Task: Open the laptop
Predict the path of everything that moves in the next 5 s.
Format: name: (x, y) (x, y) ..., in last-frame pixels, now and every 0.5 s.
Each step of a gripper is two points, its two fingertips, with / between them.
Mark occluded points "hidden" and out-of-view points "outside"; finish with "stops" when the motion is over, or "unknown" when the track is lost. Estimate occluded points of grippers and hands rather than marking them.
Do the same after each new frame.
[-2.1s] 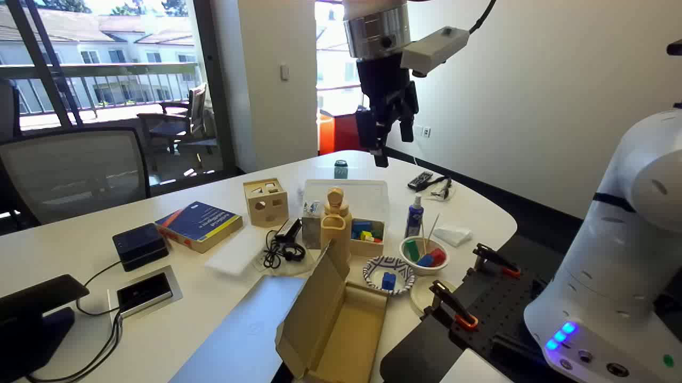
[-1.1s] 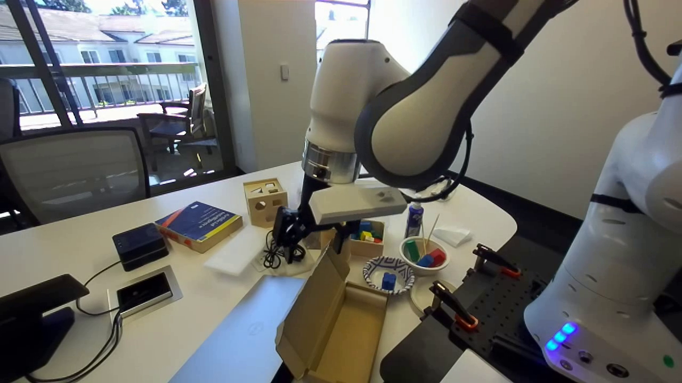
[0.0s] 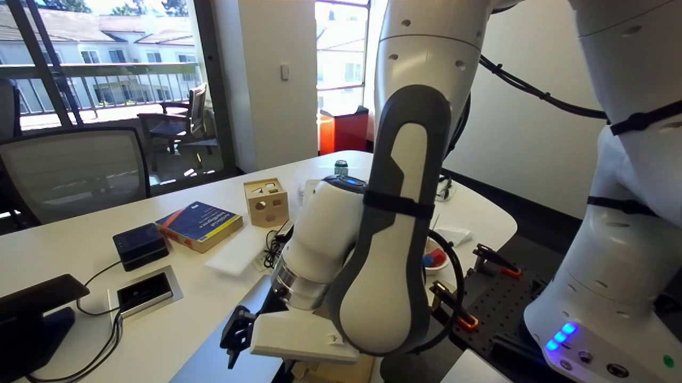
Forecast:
gripper: (286, 365)/(235, 361) outside outside outside outside outside outside outside outside outside (239, 368)/(190, 377)

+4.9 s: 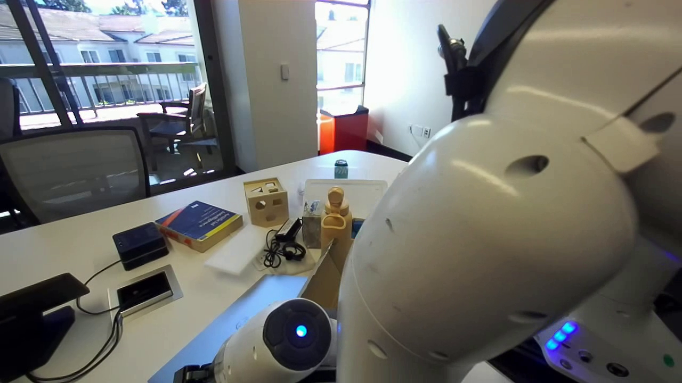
silver laptop: (234, 333) (229, 331) (226, 329) (222, 326) (217, 323) (212, 319) (209, 315) (207, 313) (205, 311) (200, 309) (195, 308)
gripper: (240, 375)/(189, 382) (237, 356)/(188, 367) (231, 347)/(181, 359) (224, 334)/(173, 348) (214, 315)/(164, 330) (204, 303)/(155, 318) (203, 291)/(155, 305) (203, 286)/(156, 300) (191, 269)/(143, 286) (179, 266)/(128, 286) (169, 268)/(119, 288)

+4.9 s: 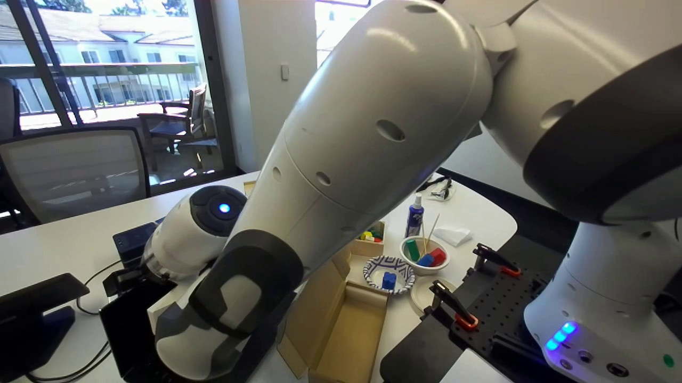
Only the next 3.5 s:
gripper: (174, 266)/(124, 285) (159, 262)/(108, 282) (153, 260)/(102, 281) (149, 260)/(98, 281) (150, 262)/(99, 284) (138, 247)/(82, 267) (133, 225)/(72, 244) unknown

